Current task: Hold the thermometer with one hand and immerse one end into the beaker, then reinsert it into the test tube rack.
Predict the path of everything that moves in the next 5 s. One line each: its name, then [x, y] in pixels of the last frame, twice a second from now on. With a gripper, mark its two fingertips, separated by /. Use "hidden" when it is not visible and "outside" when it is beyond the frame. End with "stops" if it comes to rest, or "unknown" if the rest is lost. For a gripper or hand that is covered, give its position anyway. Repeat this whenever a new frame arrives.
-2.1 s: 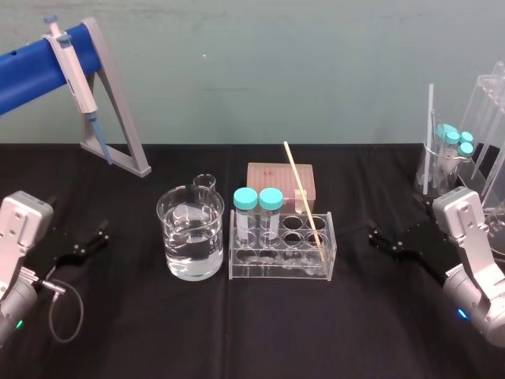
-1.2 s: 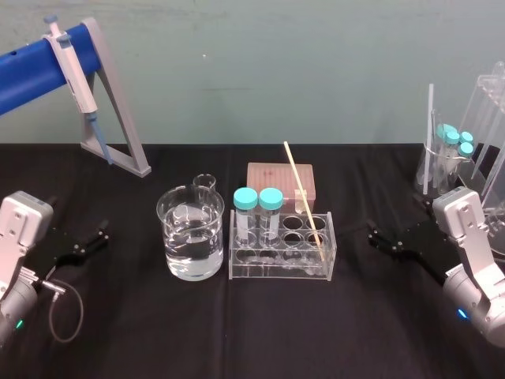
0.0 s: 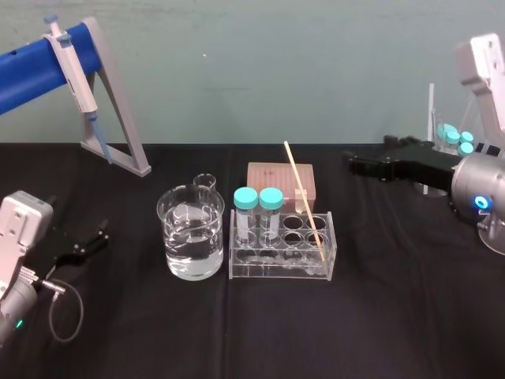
robot's right gripper: [341, 154]/[380, 141] [324, 173]/[359, 156] [309, 170]/[347, 151] [294, 174]/[333, 157] [292, 175]/[331, 159] [285, 170]/[323, 154] [281, 173]/[318, 156] [280, 177]/[315, 161] [283, 179]/[302, 171] [290, 173]/[293, 171] [295, 168]/[298, 167]

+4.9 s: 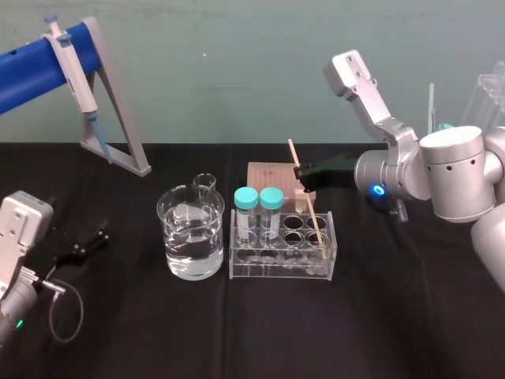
thin wooden stick (thermometer): [308, 199] [309, 174] [303, 125] [266, 73] [226, 86] [192, 105] [186, 139] [179, 163] [180, 183] [185, 192] [186, 191]
robot's right gripper: [295, 171]/[297, 170] [298, 144]/[301, 143] [300, 97]/[303, 96] [247, 27]/[250, 26] [196, 39]/[198, 38] [181, 70]/[184, 69] [177, 110]/[179, 109] [168, 136]/[170, 135] [168, 152]/[170, 150] [173, 162]/[175, 161] [173, 162]/[176, 160]

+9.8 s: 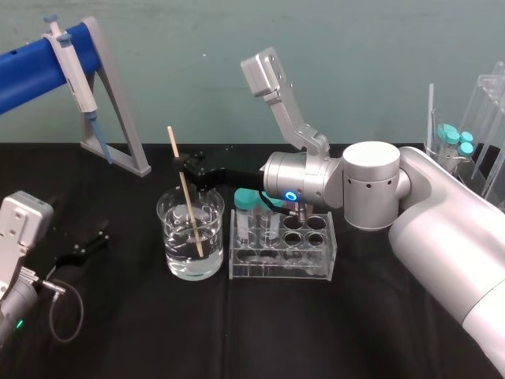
thin wooden stick (thermometer): [185, 191] [185, 191] [185, 189] [187, 148] [238, 125] [289, 102] [324, 106] [325, 140] [321, 160] [319, 169] [315, 176]
robot's right gripper: [173, 161]/[175, 160] [173, 161]/[175, 160] [173, 160]/[175, 159] [176, 119]/[178, 117] [208, 45]/[211, 43] [282, 39]/[284, 38] [323, 78]/[325, 76] [320, 114]/[323, 113] [319, 136]/[320, 135] [315, 142]/[317, 140] [312, 153]/[313, 151]

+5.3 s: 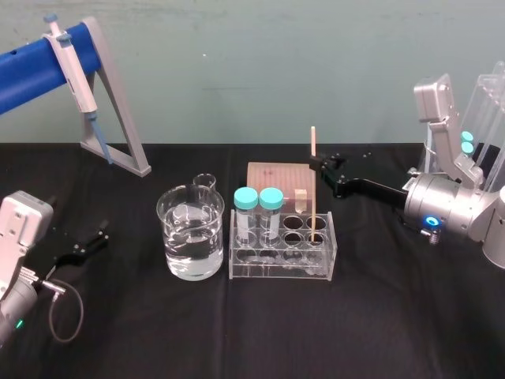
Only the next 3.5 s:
thin wooden stick (thermometer): [313, 184] [312, 191] [307, 199] stops
robot's right gripper: [309, 159]/[311, 158] [307, 167]/[309, 166] [301, 173]/[308, 168] [297, 174]/[317, 161] [323, 126]/[360, 108] [343, 163]/[386, 152] [339, 195]/[380, 184] [338, 192]/[380, 181]

